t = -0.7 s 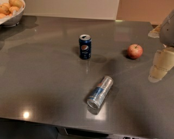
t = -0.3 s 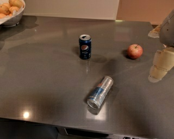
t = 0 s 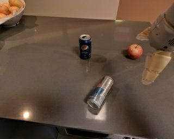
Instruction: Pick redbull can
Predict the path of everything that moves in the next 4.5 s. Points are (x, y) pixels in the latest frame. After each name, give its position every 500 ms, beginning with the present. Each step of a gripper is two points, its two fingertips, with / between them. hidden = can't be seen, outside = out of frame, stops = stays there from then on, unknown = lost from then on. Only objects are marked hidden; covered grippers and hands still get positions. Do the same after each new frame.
silver and blue Red Bull can: (100, 92) (100, 92) (100, 92) (100, 92) (100, 92) (100, 92) (99, 91) (103, 84) (105, 71) (105, 61)
robot gripper: (136, 38)/(144, 84) (112, 46)/(130, 89) (98, 56)/(123, 94) (90, 65)/(121, 99) (87, 72)/(121, 103) (91, 78)/(114, 99) (96, 84)/(108, 96) (99, 76)/(111, 88) (101, 63)/(114, 75) (101, 53)/(115, 65)

